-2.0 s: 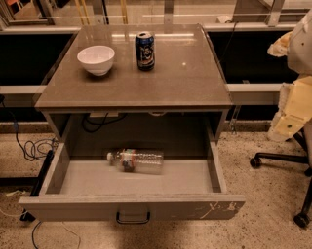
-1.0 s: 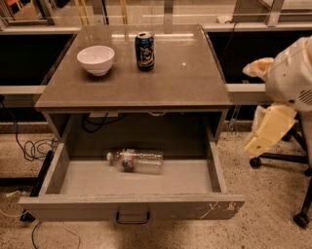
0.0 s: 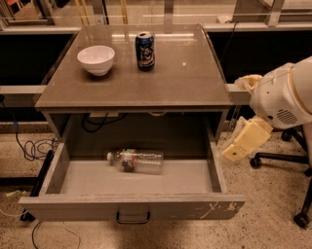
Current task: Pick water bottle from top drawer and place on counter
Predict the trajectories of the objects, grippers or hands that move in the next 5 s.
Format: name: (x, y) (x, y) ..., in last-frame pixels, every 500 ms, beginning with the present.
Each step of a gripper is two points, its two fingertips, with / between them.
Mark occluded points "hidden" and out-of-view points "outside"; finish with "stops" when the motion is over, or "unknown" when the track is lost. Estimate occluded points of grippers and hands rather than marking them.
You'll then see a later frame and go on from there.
robot gripper with tan fingers: (223, 158)/(235, 82) (188, 172)/(205, 100) (163, 187)/(181, 117) (156, 183)/(174, 118) (147, 181)/(166, 120) (138, 181)/(157, 124) (129, 180)/(149, 127) (127, 182)/(147, 130) (126, 184)/(145, 133) (125, 183)/(144, 135) (125, 179)/(141, 138)

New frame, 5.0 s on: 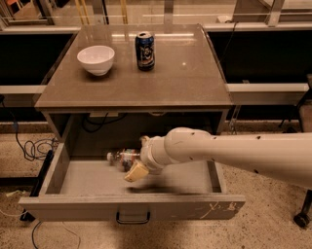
clear plastic water bottle: (136, 158) (134, 160) (134, 161) (134, 161) (135, 160) (142, 154) (153, 147) (161, 138) (163, 133) (168, 114) (171, 97)
robot gripper with tan fingers: (125, 179)/(141, 138) (126, 171)/(135, 147) (126, 167)/(133, 150) (126, 167)/(133, 150) (128, 165)/(134, 149) (135, 158)/(142, 142) (147, 152)/(153, 135) (154, 142)/(160, 125) (156, 137)/(162, 120) (161, 118)/(166, 101) (162, 101)/(168, 84)

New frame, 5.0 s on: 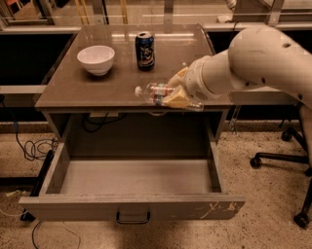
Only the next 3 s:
clear plastic water bottle: (171, 97) (168, 83) (168, 75) (168, 79) stops
robot gripper with tan fingers: (162, 101)/(168, 84) (161, 86)/(166, 69) (162, 78)/(166, 62) (162, 82)/(166, 67) (162, 84)/(167, 69) (161, 89)/(168, 67) (160, 95)/(170, 65)

